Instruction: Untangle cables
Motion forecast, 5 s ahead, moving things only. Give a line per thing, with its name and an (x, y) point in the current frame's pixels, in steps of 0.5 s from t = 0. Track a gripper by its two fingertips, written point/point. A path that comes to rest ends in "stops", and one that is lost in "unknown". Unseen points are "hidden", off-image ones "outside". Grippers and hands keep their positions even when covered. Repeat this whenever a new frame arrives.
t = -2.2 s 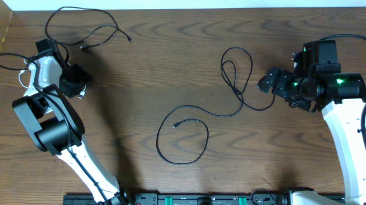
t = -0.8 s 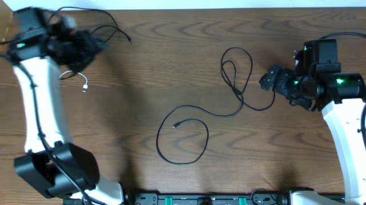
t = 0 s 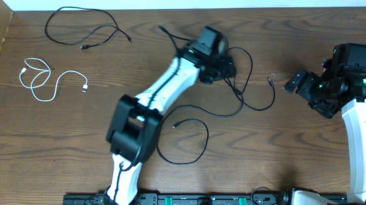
long black cable: (215, 107) (215, 107) (216, 106) (213, 91) (175, 88) (147, 101) (119, 113) (108, 118) (100, 121) stops
robot's left gripper: (220, 76)/(237, 72) (241, 77)/(242, 77) (254, 46)/(255, 46) (226, 6)/(227, 6) outside (65, 32)/(66, 31) (6, 66)/(7, 65) outside outside outside outside
robot's right gripper: (287, 85)/(312, 104) (285, 87)/(310, 105) (285, 87)/(310, 105) (274, 91)/(301, 103) (272, 91)/(299, 102) (272, 89)/(299, 101) (272, 88)/(299, 99) (273, 86)/(299, 97) (273, 83)/(299, 94) stops

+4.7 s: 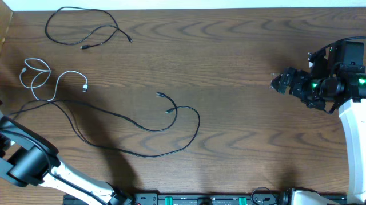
robot's left gripper: outside outside outside outside outside outside outside outside (1, 145)/(3, 136) (1, 148)/(1, 147) outside
robot's right gripper: (273, 83)/(299, 95) (273, 83)/(299, 95) (273, 83)/(299, 95) (273, 84)/(299, 96) (271, 83)/(297, 95) (266, 83)/(292, 94) stops

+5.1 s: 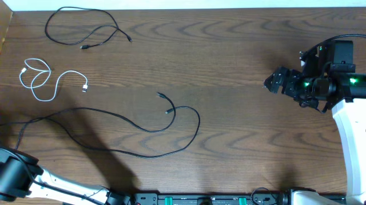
robot's left gripper: outside outside outside outside outside (22, 86)/(21, 82) (118, 87)/(137, 76) (152, 101)/(179, 104) (159, 114)/(184, 118) (167, 123)/(190, 130) (180, 130)/(201, 142)
robot's right gripper: (266, 82)/(292, 93) (266, 82)/(292, 93) (267, 82)/(294, 93) (267, 83)/(294, 94) (268, 83)/(294, 95) (266, 80)/(292, 92) (265, 84)/(291, 96) (264, 86)/(290, 97) (264, 88)/(289, 100) stops

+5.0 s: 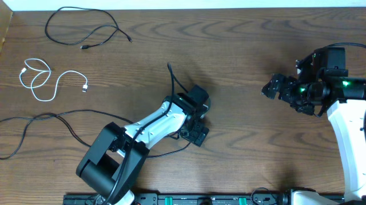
long black cable: (94, 130) (94, 131) (95, 133) (95, 133) (95, 133) (92, 132) (86, 130) (80, 128) (75, 126) stops
robot's left gripper: (180, 130)/(201, 142) (180, 134)/(198, 145) (184, 134)/(196, 143) (182, 135)/(200, 149) (181, 125)/(201, 141) (189, 132)/(194, 135) (180, 126)/(181, 126) (165, 109)/(166, 109) (143, 106)/(144, 105) (132, 110)/(144, 97) (122, 102)/(138, 89)

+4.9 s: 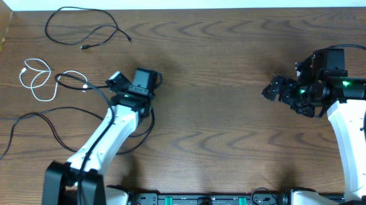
robot's left gripper: (124, 104)/(140, 91) (123, 99)/(140, 87) (78, 110)/(91, 92) (49, 141)/(55, 118) (58, 145)/(65, 118) (58, 149)/(65, 124) (64, 150)/(69, 136) (67, 143)/(67, 142) (73, 134)/(74, 132) (74, 132)/(77, 120) (89, 108)/(95, 96)
robot's right gripper: (264, 92)/(290, 104) (264, 89)/(290, 101) (264, 89)/(290, 101) (264, 87)/(290, 99) stops

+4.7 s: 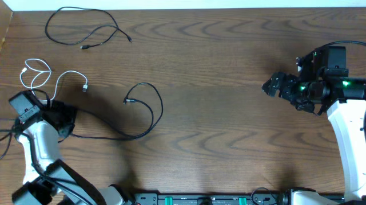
robot's left gripper: (73, 118)/(76, 107) (104, 99)/(115, 86) (121, 95)/(141, 84) (116, 88)/(141, 80) (106, 109)/(135, 106) (107, 114)/(136, 110) stops
robot's right gripper: (264, 87)/(290, 98) (264, 84)/(290, 96) (265, 84)/(290, 96) (274, 86)/(298, 97) (294, 109)/(326, 119) (296, 123)/(330, 133) (293, 133)/(326, 144) (291, 113)/(324, 120) (270, 113)/(304, 106) (276, 110)/(310, 108) (279, 113)/(311, 114)

